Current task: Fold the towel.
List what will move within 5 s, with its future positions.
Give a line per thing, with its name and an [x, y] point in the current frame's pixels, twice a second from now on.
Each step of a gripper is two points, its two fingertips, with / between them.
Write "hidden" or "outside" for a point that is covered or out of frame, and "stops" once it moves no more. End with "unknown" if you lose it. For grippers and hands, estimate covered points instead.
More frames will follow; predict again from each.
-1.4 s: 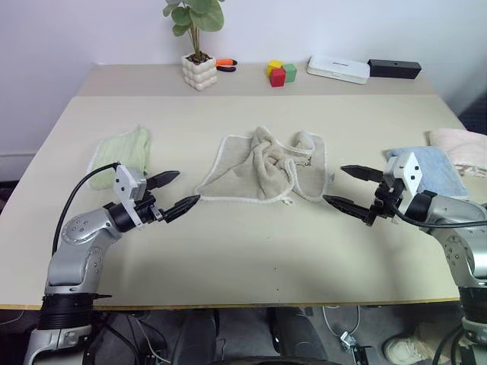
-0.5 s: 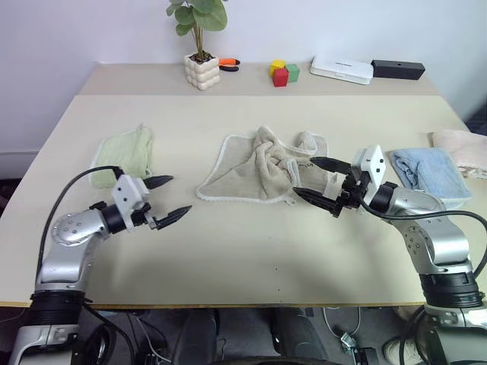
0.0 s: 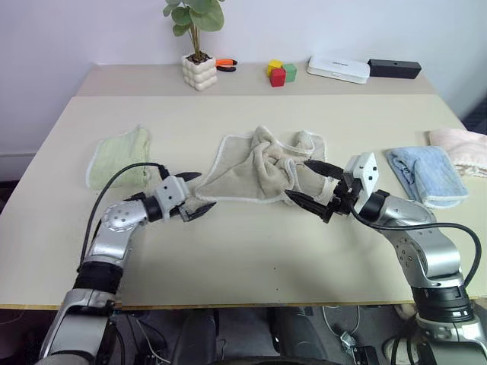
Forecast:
beige towel: [265, 169] [261, 170] [257, 170] [254, 171] [254, 192] [253, 208] [254, 208] [255, 208] [256, 208] [257, 193] [249, 119]
left gripper: [202, 174]/[217, 202] [195, 178]/[207, 197] [188, 182]/[197, 192] [183, 185]/[190, 187] [171, 210]/[181, 224] [161, 218]/[177, 246] [160, 194]/[180, 210] [158, 169]/[182, 174] [170, 172]/[188, 171] [174, 158]/[177, 159] [155, 73]/[158, 73]
right gripper: [304, 162]/[284, 190] [303, 171]/[289, 191] [302, 180]/[295, 191] [301, 188]/[299, 192] [322, 216]/[321, 232] [334, 213]/[329, 247] [330, 197]/[326, 216] [326, 182]/[323, 186] [326, 178]/[324, 179] [330, 165]/[327, 166] [343, 106]/[339, 107]

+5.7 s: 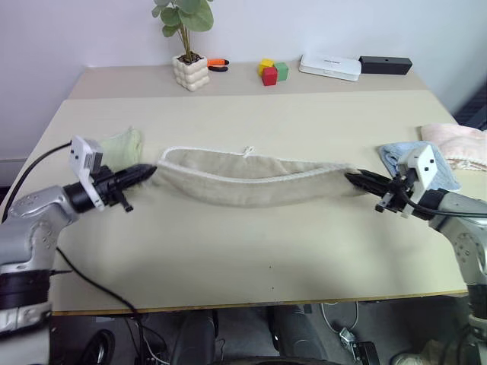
beige towel: [253, 179] [262, 177] [260, 179] [260, 183] [261, 183] [261, 183] [261, 183] [262, 183] [258, 183] [259, 184] [273, 184]
left gripper: [154, 166]/[157, 167] [158, 160]/[160, 162] [163, 154]/[168, 157] [167, 154]/[177, 157] [174, 152]/[185, 154] [188, 157]/[193, 160] [185, 162]/[193, 174] [182, 166]/[192, 188] [183, 171]/[193, 196] [183, 175]/[194, 200] [179, 170]/[192, 194]
right gripper: [355, 170]/[345, 173] [365, 156]/[359, 157] [357, 158]/[348, 162] [356, 158]/[341, 166] [349, 154]/[333, 162] [330, 172]/[322, 171] [349, 186]/[335, 181] [369, 199]/[348, 191] [362, 201]/[348, 191] [348, 190]/[343, 188] [358, 182]/[354, 181]

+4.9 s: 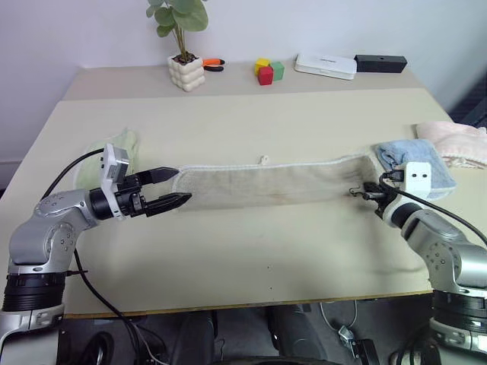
beige towel: [277, 185] [261, 183] [252, 184] [252, 185] [250, 185] [250, 185] [252, 186] [255, 184] [259, 184] [269, 183] [286, 183]
left gripper: [180, 171]/[193, 195] [178, 170]/[192, 194] [179, 178]/[193, 203] [180, 180]/[194, 205] [185, 179]/[199, 204] [186, 200]/[208, 212] [186, 214]/[208, 211] [195, 198]/[205, 195] [203, 185]/[207, 184] [233, 177]/[240, 179] [285, 189]/[299, 200]
right gripper: [367, 185]/[364, 183] [319, 179]/[315, 179] [273, 190]/[265, 198] [267, 179]/[252, 203] [282, 156]/[277, 157] [281, 174]/[269, 182] [311, 142]/[294, 169] [311, 149]/[293, 177] [320, 155]/[303, 187] [335, 158]/[320, 195] [341, 154]/[324, 191]

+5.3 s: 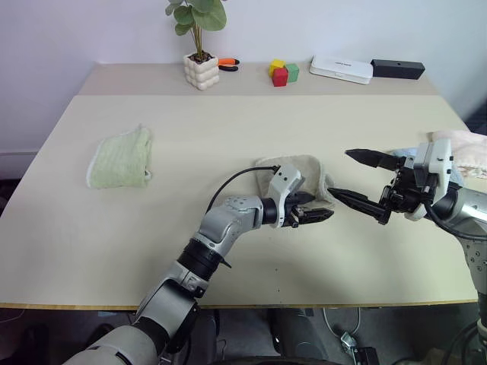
beige towel: [296, 183] [295, 183] [296, 184] [295, 184] [295, 185] [291, 184] [291, 184] [289, 186] [342, 159] [396, 132] [418, 133]
left gripper: [316, 197]/[334, 212] [299, 175]/[321, 196] [262, 140]/[272, 143] [266, 158]/[271, 158] [267, 172]/[279, 177] [237, 166]/[260, 179] [218, 176]/[232, 206] [211, 167]/[227, 197] [223, 158]/[237, 187] [234, 149]/[248, 177] [241, 151]/[255, 180]
right gripper: [345, 152]/[327, 189] [342, 136]/[321, 167] [308, 137]/[298, 144] [311, 157]/[305, 159] [331, 168]/[318, 167] [358, 140]/[329, 144] [330, 175]/[304, 181] [309, 188]/[305, 189] [363, 159]/[359, 159] [416, 131]/[412, 129] [436, 138]/[432, 137]

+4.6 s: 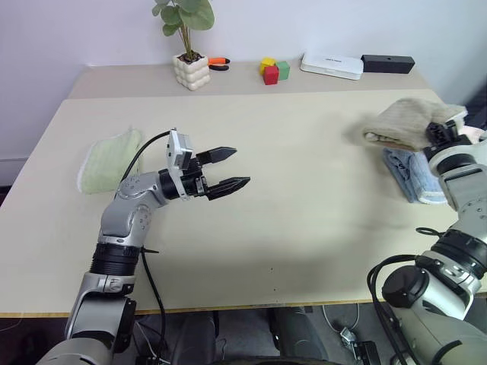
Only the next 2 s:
beige towel: [413, 124] [419, 135] [426, 146] [431, 155] [431, 156]
left gripper: [237, 150]/[251, 179] [241, 151]/[255, 181] [246, 153]/[260, 183] stops
right gripper: [434, 125]/[430, 124] [436, 141]/[432, 140] [439, 156]/[435, 156] [444, 166]/[436, 167] [462, 174]/[475, 159]

